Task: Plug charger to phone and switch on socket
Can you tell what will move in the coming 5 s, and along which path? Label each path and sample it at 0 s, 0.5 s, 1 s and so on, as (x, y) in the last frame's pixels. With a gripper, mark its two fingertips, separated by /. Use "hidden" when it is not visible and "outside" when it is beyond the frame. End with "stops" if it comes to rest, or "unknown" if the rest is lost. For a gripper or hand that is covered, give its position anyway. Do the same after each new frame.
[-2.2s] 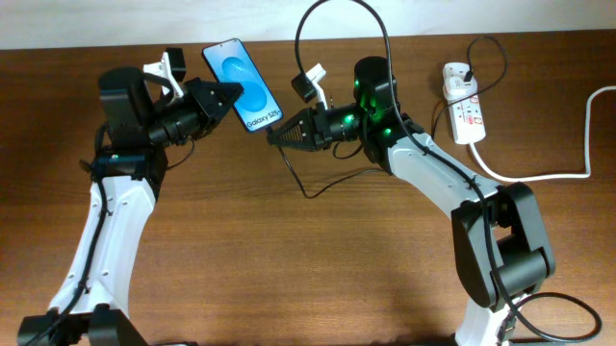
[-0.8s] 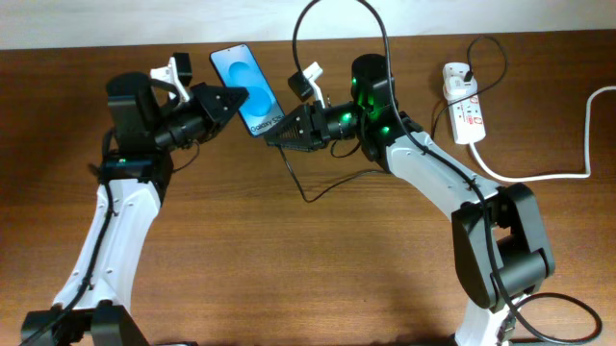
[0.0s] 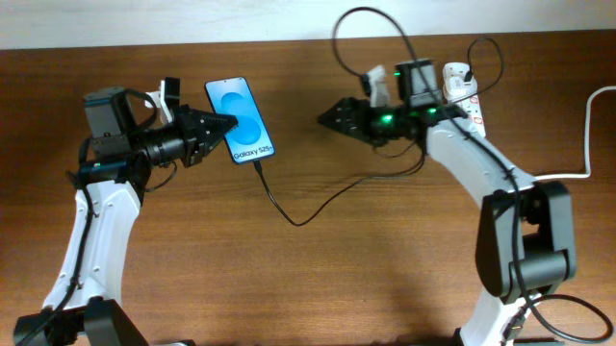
blue-screen smartphone: (240, 120) (277, 132) (295, 148) (295, 156) (296, 165) (296, 169) (293, 169) (290, 169) stops
black charger cable: (409, 172) (417, 183) (420, 185) stops
robot's left gripper: (235, 121)/(236, 121) (273, 132)/(273, 131) (293, 151)/(294, 150) (294, 154)/(294, 153) (296, 168)/(297, 167) (292, 169)/(295, 168) (289, 171)/(293, 169) (280, 175)/(288, 170) (280, 175)/(292, 168) (274, 177)/(286, 170) (273, 179)/(286, 170)
robot's right gripper: (321, 120)/(345, 130) (357, 113)/(394, 117) (368, 121)/(408, 123) (369, 130)/(410, 131) (371, 134)/(412, 135) (371, 135)/(413, 136) stops

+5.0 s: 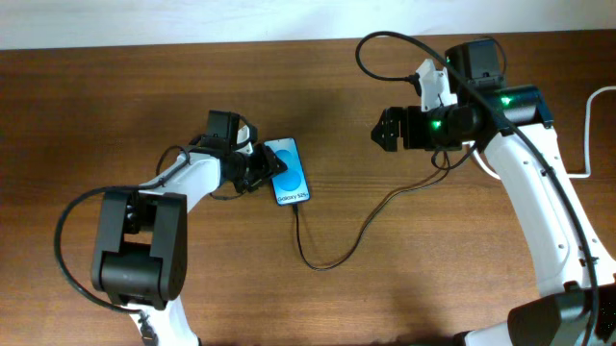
robot's left gripper: (273, 179)/(286, 170) (271, 173)/(287, 162) (267, 166)/(285, 155) (249, 168)/(273, 153) (179, 190)/(214, 172) (140, 261)/(181, 243) (120, 302)/(171, 286) (118, 314)/(176, 294) stops
robot's right gripper: (375, 135)/(417, 136) (375, 136)/(417, 137) (375, 136)/(418, 136) (382, 135)/(427, 135) (401, 147)/(451, 148) (441, 163)/(498, 178) (504, 189)/(549, 235) (525, 226)/(569, 278) (531, 205)/(576, 257) (505, 189)/(536, 215) (501, 176)/(501, 176)

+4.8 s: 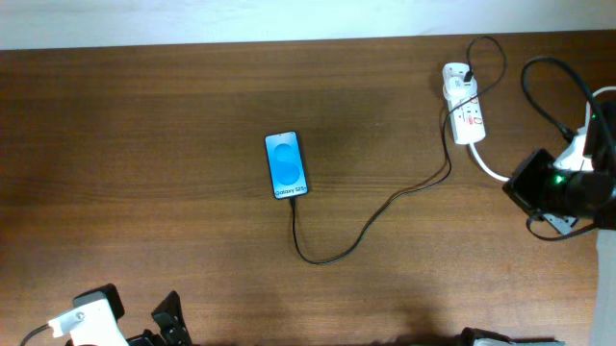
robot's right gripper: (507, 188)/(508, 189) (519, 163)/(519, 163) (528, 117)/(528, 118) (490, 103)/(490, 103) (483, 112)/(483, 112) (480, 102)/(480, 102) (475, 99)/(475, 99) stops

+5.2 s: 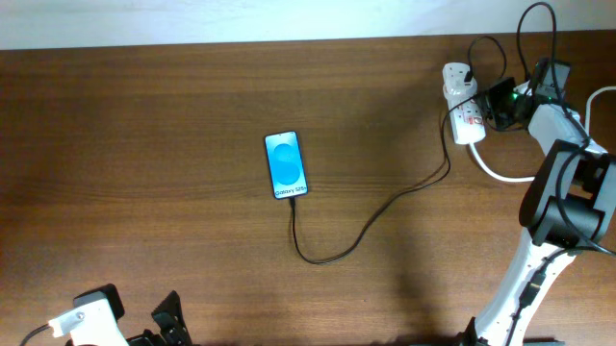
robot's right gripper: (475, 98)/(475, 98) (473, 98)/(473, 98) (473, 99)/(473, 99) (469, 102)/(469, 102) (470, 105)/(470, 105) (477, 103)/(477, 104) (476, 95)/(476, 95) (474, 96)/(474, 97) (472, 98)/(473, 98) (472, 99)/(472, 99) (464, 106)/(464, 106)

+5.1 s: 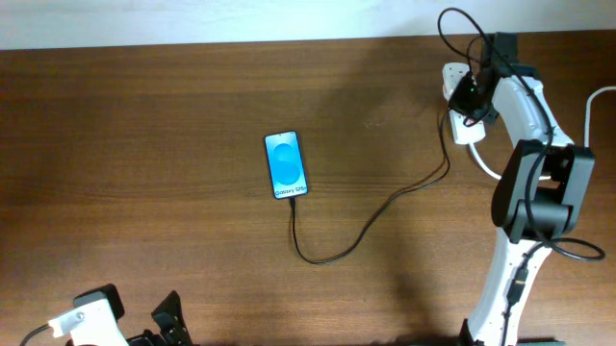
robot's right gripper: (466, 112)/(466, 112) (547, 101)/(547, 101) (567, 234)/(584, 241) outside outside outside outside (435, 338)/(495, 324) (430, 289)/(486, 265) (412, 231)/(459, 208) (432, 207)/(481, 199)

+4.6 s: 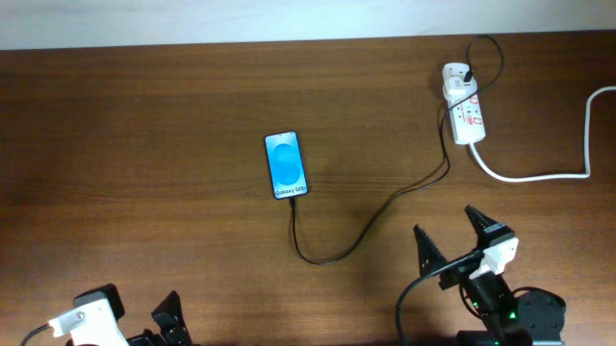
robot's left gripper: (118, 314)/(176, 294) (118, 314)/(176, 294) (118, 314)/(176, 294) (118, 314)/(176, 294) (118, 314)/(176, 294) (118, 314)/(176, 294) (118, 314)/(176, 294) (118, 314)/(176, 294) (118, 314)/(176, 294) (112, 292)/(171, 274) (143, 231)/(195, 222)
robot's right gripper: (418, 225)/(466, 207) (432, 206)/(481, 200) (436, 208)/(484, 207) stops

